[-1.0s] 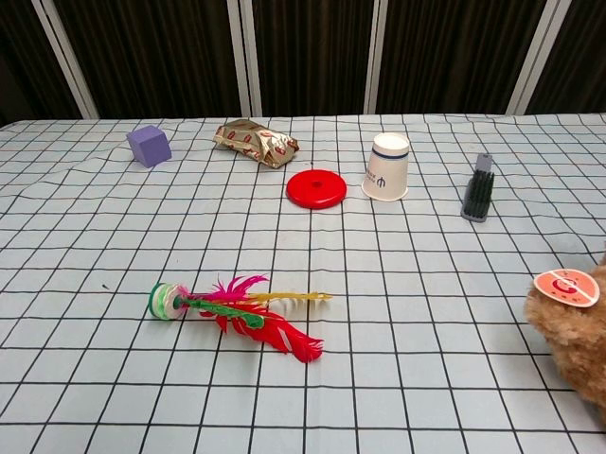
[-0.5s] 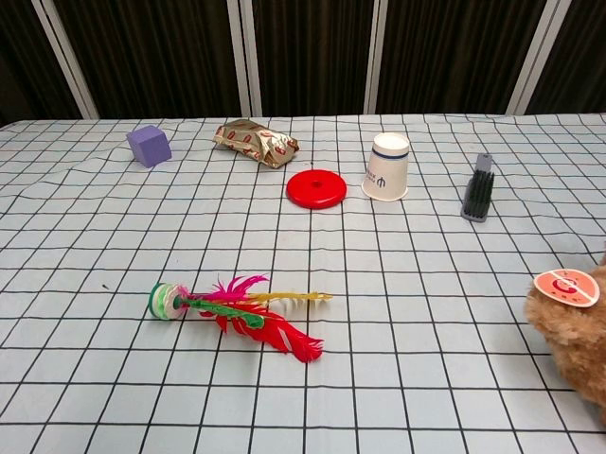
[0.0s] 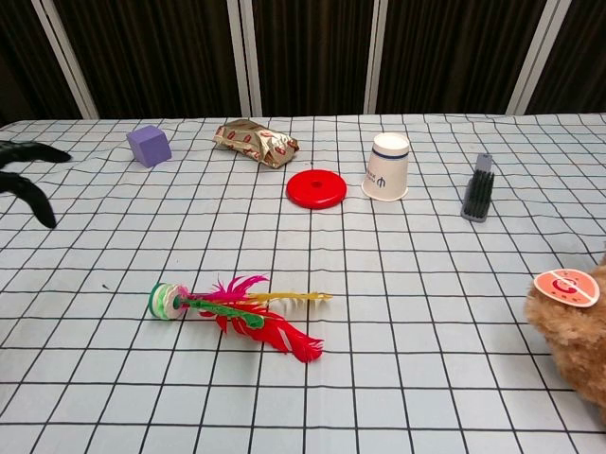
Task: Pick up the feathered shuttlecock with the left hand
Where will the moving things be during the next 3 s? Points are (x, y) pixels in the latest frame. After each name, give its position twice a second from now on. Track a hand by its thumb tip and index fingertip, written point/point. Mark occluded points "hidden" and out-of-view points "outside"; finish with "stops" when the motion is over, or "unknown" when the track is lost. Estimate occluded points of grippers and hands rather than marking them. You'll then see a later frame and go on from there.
colorful feathered shuttlecock: (241, 314) (241, 314) (241, 314) (236, 303) (208, 260) (165, 230) (166, 232)
left robot hand: (0, 276)/(52, 226) (170, 327)/(194, 289) (245, 329)/(256, 309) (241, 308)/(242, 300) (189, 242)/(187, 235) (133, 215)/(130, 207) (139, 215)/(134, 208)

